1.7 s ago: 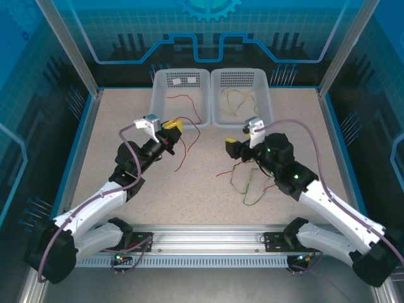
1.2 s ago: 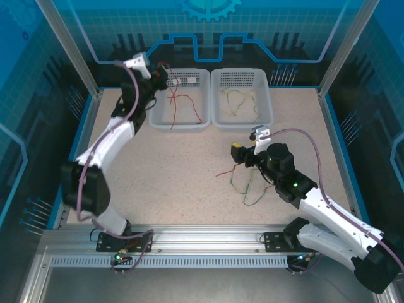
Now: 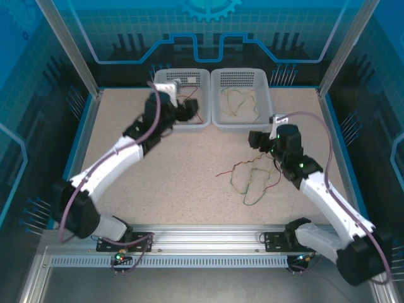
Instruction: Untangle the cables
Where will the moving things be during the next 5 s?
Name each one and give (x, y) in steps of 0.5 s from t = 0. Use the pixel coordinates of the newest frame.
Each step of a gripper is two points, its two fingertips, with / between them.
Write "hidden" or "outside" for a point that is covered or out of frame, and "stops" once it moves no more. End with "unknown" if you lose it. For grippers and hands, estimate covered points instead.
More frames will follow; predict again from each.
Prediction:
red cable: (254, 169) (252, 169) (250, 169) (243, 168) (234, 165) (236, 163) (241, 161) (236, 165) (233, 167) (233, 165) (234, 162)
yellow cable: (252, 174) (251, 174) (249, 174) (243, 173) (235, 172) (235, 167) (232, 161) (226, 163) (225, 166) (224, 165) (217, 161)
green cable: (250, 182) (248, 183) (246, 183) (241, 184) (235, 186) (238, 180) (239, 174) (231, 175) (228, 178) (227, 175) (223, 170)
robot's left gripper: (177, 101)/(193, 101) (218, 161)/(229, 166) (239, 164)/(248, 169) (217, 152)/(228, 155) (229, 153)/(235, 155) (225, 151)/(226, 151) (188, 139)/(188, 139) (179, 141)/(180, 141) (187, 148)/(187, 148) (184, 145)/(184, 145) (159, 140)/(160, 140)
robot's right gripper: (253, 132)/(271, 133) (273, 152)/(285, 158) (270, 162)/(272, 164) (258, 157)/(258, 157) (251, 154)/(251, 154) (254, 153)/(254, 153) (265, 154)/(265, 154) (258, 155)/(263, 158) (248, 157)/(258, 160) (253, 166)/(258, 167) (260, 163)/(260, 163)

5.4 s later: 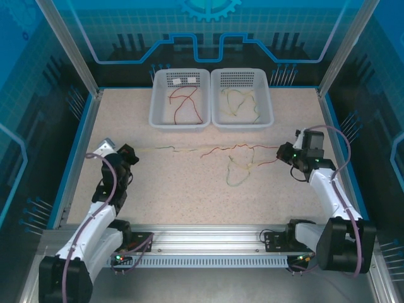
red cable: (249, 151) (276, 150) (256, 132) (235, 114) (214, 97) (198, 99) (182, 101) stops
yellow cable: (206, 153) (178, 165) (193, 175) (209, 186) (224, 196) (220, 194) (216, 193) (212, 190) (199, 173) (202, 166) (207, 163)
green cable: (217, 160) (194, 173) (206, 183) (218, 193) (229, 203) (226, 202) (222, 201) (218, 198) (208, 176) (208, 167) (212, 166)
robot's left gripper: (125, 145)/(126, 145) (101, 160)/(101, 160) (106, 156)/(106, 155) (151, 141)/(151, 141) (169, 144)/(170, 144) (152, 144)/(152, 143) (152, 146)/(153, 146) (147, 147)/(147, 147) (125, 157)/(126, 157) (130, 155)/(130, 154) (133, 155)/(133, 154)
robot's right gripper: (280, 151)/(280, 151) (305, 149)/(305, 150) (308, 138)/(308, 138) (285, 107)/(285, 107) (233, 85)/(233, 85) (195, 69)/(198, 69) (201, 98)/(215, 95) (221, 186)/(231, 169) (214, 203)/(224, 180) (216, 175)/(232, 155) (222, 169)/(233, 158)

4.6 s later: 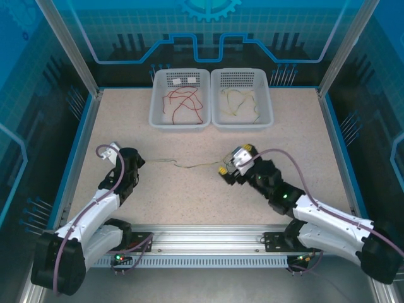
yellow cable: (202, 164) (208, 163) (214, 162) (215, 160) (212, 160) (212, 159) (211, 159) (211, 159) (207, 152) (209, 121) (219, 97)
green cable: (208, 165) (213, 166) (218, 167) (219, 166) (216, 166) (216, 165) (215, 164) (213, 164) (215, 156) (223, 128) (232, 107)
robot's left gripper: (130, 155)/(130, 155) (133, 154)/(134, 154) (162, 142)/(163, 141) (188, 141)/(188, 141) (189, 140)/(189, 140) (188, 139)/(189, 139) (188, 140)/(188, 140) (189, 140)/(189, 140) (178, 140)/(188, 138) (157, 144)/(172, 138) (162, 145)/(177, 143)
robot's right gripper: (222, 166)/(240, 149) (223, 166)/(229, 160) (215, 155)/(215, 155) (202, 158)/(202, 157) (194, 169)/(194, 168) (196, 165)/(197, 164) (199, 162)/(201, 161) (193, 166)/(196, 163) (195, 163)/(196, 163) (206, 119)/(207, 119) (210, 89)/(210, 89)

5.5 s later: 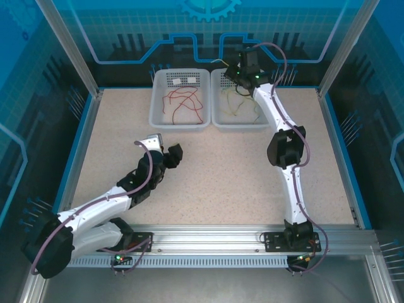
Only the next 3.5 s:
yellow cable: (234, 84) (237, 101) (237, 105) (239, 109) stops
green cable: (241, 98) (241, 107) (240, 109) stops
robot's left gripper: (163, 147)/(177, 145) (164, 146)/(178, 144) (163, 146)/(178, 144) (162, 147)/(178, 145) (154, 137)/(178, 143) (131, 145)/(155, 145) (127, 148)/(150, 147) (134, 145)/(156, 146)
robot's right gripper: (229, 72)/(229, 72) (232, 87)/(232, 88) (226, 85)/(237, 92) (232, 78)/(253, 83) (233, 121)/(256, 114) (271, 151)/(295, 151) (267, 142)/(289, 142) (259, 143)/(280, 140)

